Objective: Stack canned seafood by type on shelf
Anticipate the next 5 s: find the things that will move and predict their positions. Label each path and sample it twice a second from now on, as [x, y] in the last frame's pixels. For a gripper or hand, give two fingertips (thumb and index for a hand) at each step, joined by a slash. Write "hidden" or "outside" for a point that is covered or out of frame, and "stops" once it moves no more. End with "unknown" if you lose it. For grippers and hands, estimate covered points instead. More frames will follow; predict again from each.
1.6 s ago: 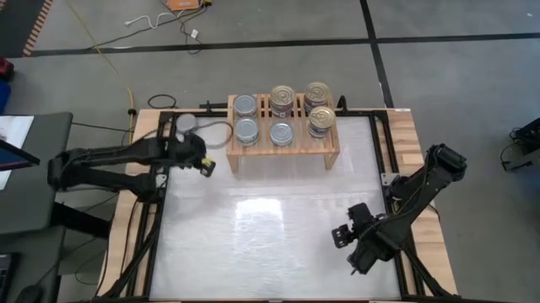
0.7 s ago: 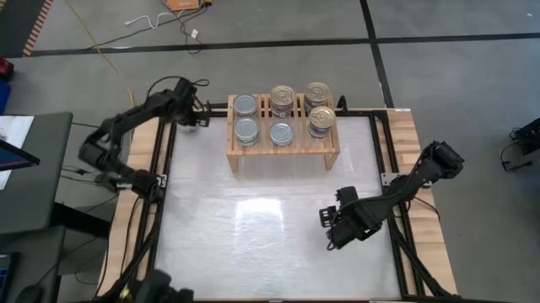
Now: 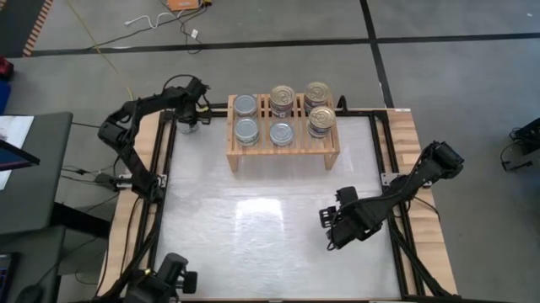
short silver seafood can: [187, 125] [189, 137] [190, 149] [191, 166] [194, 190] [198, 202] hidden [254, 223] stops
left gripper: [197, 125]/[177, 120] [199, 137]/[178, 132] [200, 149]/[180, 144] [200, 168]/[181, 162] [198, 196]/[188, 184] [210, 217]/[217, 199] [231, 225]/[241, 208] [231, 225]/[241, 209] [228, 227]/[237, 211] [224, 229]/[232, 214] [220, 231]/[229, 215]
right gripper: [344, 227]/[338, 212] [348, 233]/[341, 219] [353, 240]/[344, 226] [356, 244]/[346, 230] [355, 246]/[346, 232] [352, 248]/[343, 235] [344, 249]/[336, 234] [334, 245]/[328, 229] [310, 241]/[305, 224] [282, 237]/[278, 218] [259, 235]/[256, 214]

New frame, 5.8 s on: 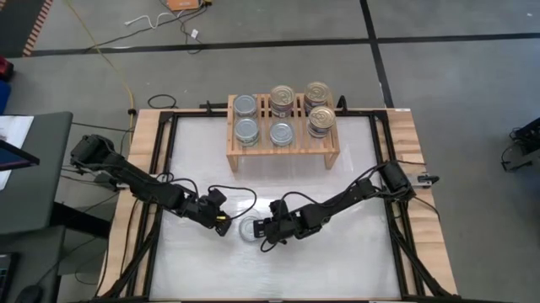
short silver seafood can: [251, 229] [251, 232] [252, 233] [252, 233] [253, 233] [254, 235] [253, 237] [253, 238] [260, 234] [273, 225] [297, 185]
left gripper: [220, 231]/[229, 215] [227, 233]/[235, 220] [239, 237]/[243, 229] [248, 239]/[250, 233] [254, 242]/[256, 237] [254, 242]/[256, 238] [253, 242]/[256, 238] [252, 242]/[255, 239] [258, 238]/[262, 235] [270, 231]/[275, 227] [295, 191]/[301, 187]
right gripper: [255, 240]/[252, 218] [255, 243]/[252, 221] [256, 244]/[253, 222] [256, 244]/[253, 222] [256, 244]/[254, 223] [258, 246]/[255, 224] [260, 247]/[256, 226] [262, 249]/[257, 228] [283, 251]/[278, 232] [318, 254]/[311, 236] [338, 257]/[330, 243]

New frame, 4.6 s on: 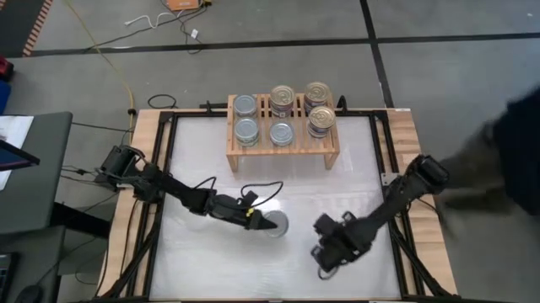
short silver seafood can: [275, 223] [302, 175] [295, 152] [288, 129] [286, 127] [285, 129] stops
left gripper: [273, 230]/[278, 226] [300, 181]/[306, 177] [295, 158]/[301, 153] [289, 135]/[295, 129] [287, 130]/[293, 123] [284, 130]/[290, 122] [279, 132]/[285, 121] [274, 133]/[280, 121] [264, 149]/[269, 134] [249, 173]/[254, 157] [235, 198]/[239, 179]
right gripper: [325, 254]/[318, 237] [341, 258]/[332, 244] [335, 251]/[326, 238] [329, 245]/[320, 232] [327, 243]/[318, 231] [327, 244]/[318, 231] [327, 245]/[319, 232] [327, 246]/[319, 234] [329, 247]/[321, 234] [331, 248]/[324, 235] [333, 249]/[327, 236]

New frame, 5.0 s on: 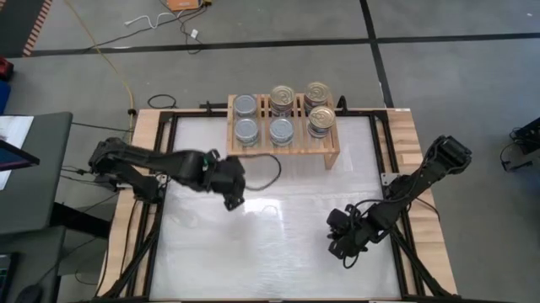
left gripper: [235, 198]/[239, 179] [230, 198]/[233, 182] [225, 198]/[227, 184] [216, 192]/[217, 178] [210, 191]/[212, 177] [211, 187]/[213, 173] stops
right gripper: [333, 249]/[327, 236] [324, 243]/[318, 230] [315, 237]/[308, 225] [308, 228]/[301, 217] [304, 219]/[299, 210] [306, 209]/[309, 201] [324, 197]/[324, 190] [334, 190]/[333, 183] [338, 186]/[337, 179] [341, 189]/[341, 183] [341, 189]/[341, 183]

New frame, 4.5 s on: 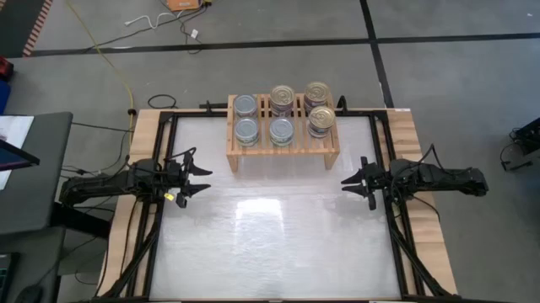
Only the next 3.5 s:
human hand: outside outside outside outside [0, 291]/[5, 277] [12, 301]/[26, 290] [16, 301]/[29, 293] [20, 301]/[32, 296]

